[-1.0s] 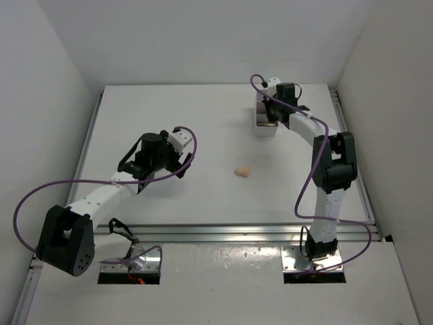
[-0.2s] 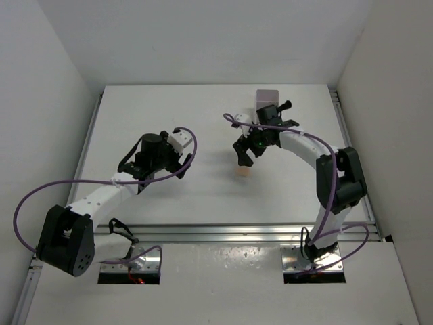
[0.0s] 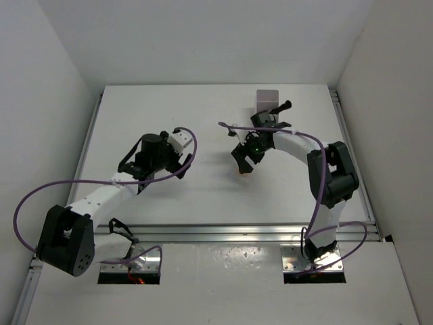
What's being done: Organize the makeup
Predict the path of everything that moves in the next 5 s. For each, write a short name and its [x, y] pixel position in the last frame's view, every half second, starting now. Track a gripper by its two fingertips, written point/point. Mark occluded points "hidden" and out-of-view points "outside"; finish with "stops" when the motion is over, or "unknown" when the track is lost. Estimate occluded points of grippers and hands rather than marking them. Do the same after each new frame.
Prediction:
beige makeup sponge: [242, 171] [242, 171] [245, 159] hidden hidden hidden hidden [267, 96] [266, 96] hidden hidden
robot's right gripper: [241, 171]/[250, 158] [243, 173]/[246, 167] [246, 161]/[246, 161] [272, 82]/[272, 82] [271, 90]/[271, 90] [269, 99]/[272, 98] [268, 98]/[276, 95] [270, 92]/[270, 92] [267, 97]/[267, 97] [269, 92]/[276, 90] [287, 131]/[311, 130]

